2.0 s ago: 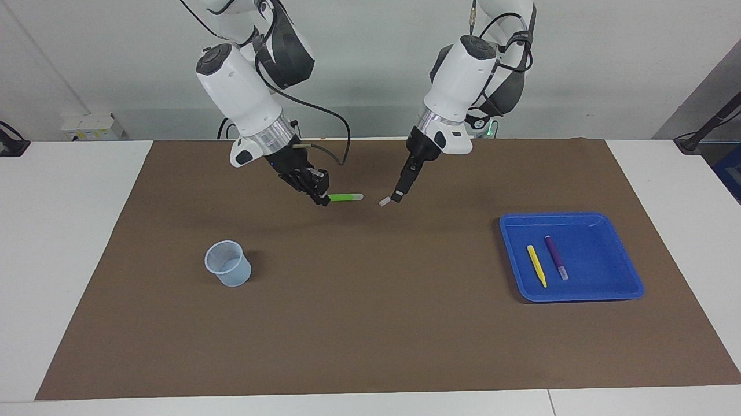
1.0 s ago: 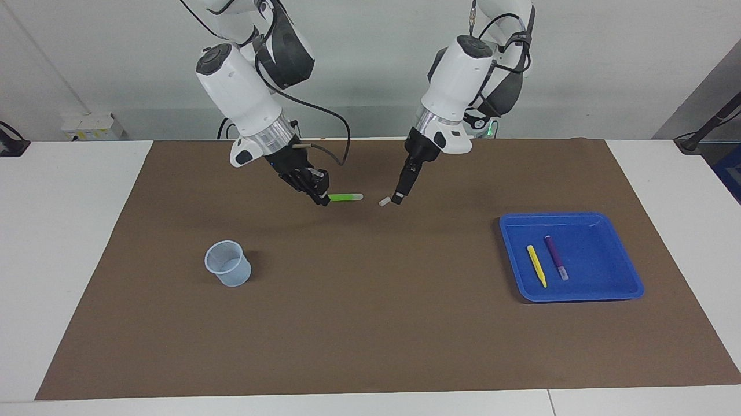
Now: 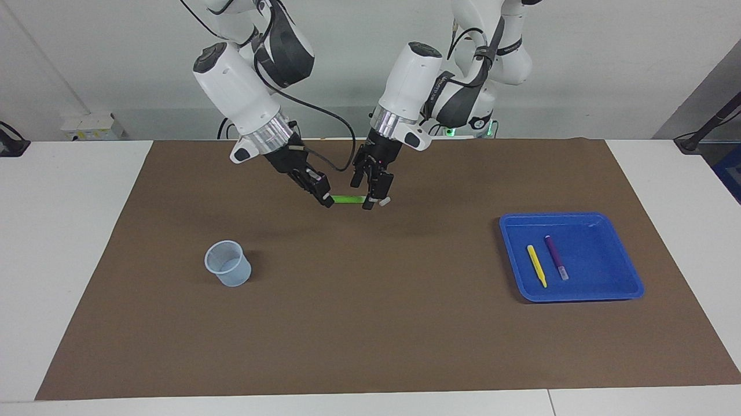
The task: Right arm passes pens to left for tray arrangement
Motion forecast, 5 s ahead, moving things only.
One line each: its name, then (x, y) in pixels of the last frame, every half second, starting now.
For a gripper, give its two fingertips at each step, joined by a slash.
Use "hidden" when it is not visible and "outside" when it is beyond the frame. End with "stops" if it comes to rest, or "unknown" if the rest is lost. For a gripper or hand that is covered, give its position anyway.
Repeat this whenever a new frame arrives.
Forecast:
green pen: (347, 199) (355, 199) (355, 199) (355, 196) (355, 196) (355, 196) (364, 199) (403, 215) (464, 230) (522, 233) (580, 236)
robot's left gripper: (366, 209)/(353, 188) (366, 210)/(350, 190) (365, 205)/(352, 188) (362, 201)/(357, 194) (363, 201)/(359, 196) (362, 200)/(358, 196) (363, 200)/(360, 197) (411, 221)/(410, 217) (470, 236)/(470, 232) (535, 237)/(538, 233) (587, 228)/(593, 227)
robot's right gripper: (327, 203)/(331, 205) (333, 202)/(336, 205) (333, 202)/(336, 205) (333, 203)/(336, 205) (333, 202)/(337, 205) (330, 200)/(339, 205) (286, 203)/(309, 208) (210, 209)/(245, 212) (180, 161)/(221, 165) (175, 151)/(215, 156) (175, 152)/(216, 156)

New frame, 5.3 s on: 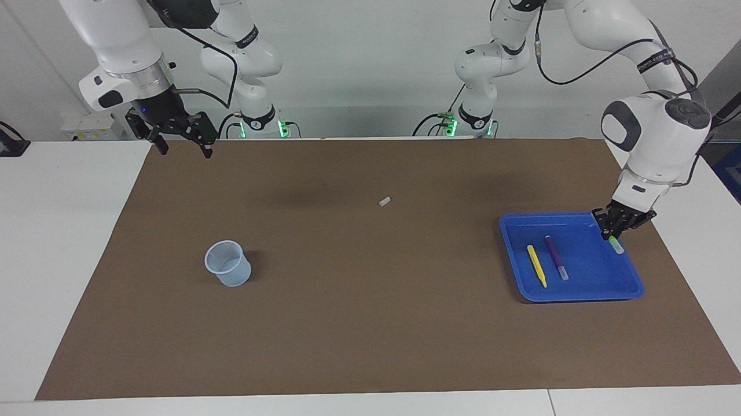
green pen: (611, 237) (613, 260) (604, 264) (600, 259) stops
robot's left gripper: (607, 237)/(614, 236) (614, 266)/(622, 266) (603, 266)/(610, 266) (598, 264)/(605, 263) (593, 265)/(608, 263) (590, 261)/(623, 257) (593, 241)/(628, 237) (584, 197)/(624, 195) (575, 166)/(614, 165) (555, 164)/(595, 164) (558, 155)/(598, 156)

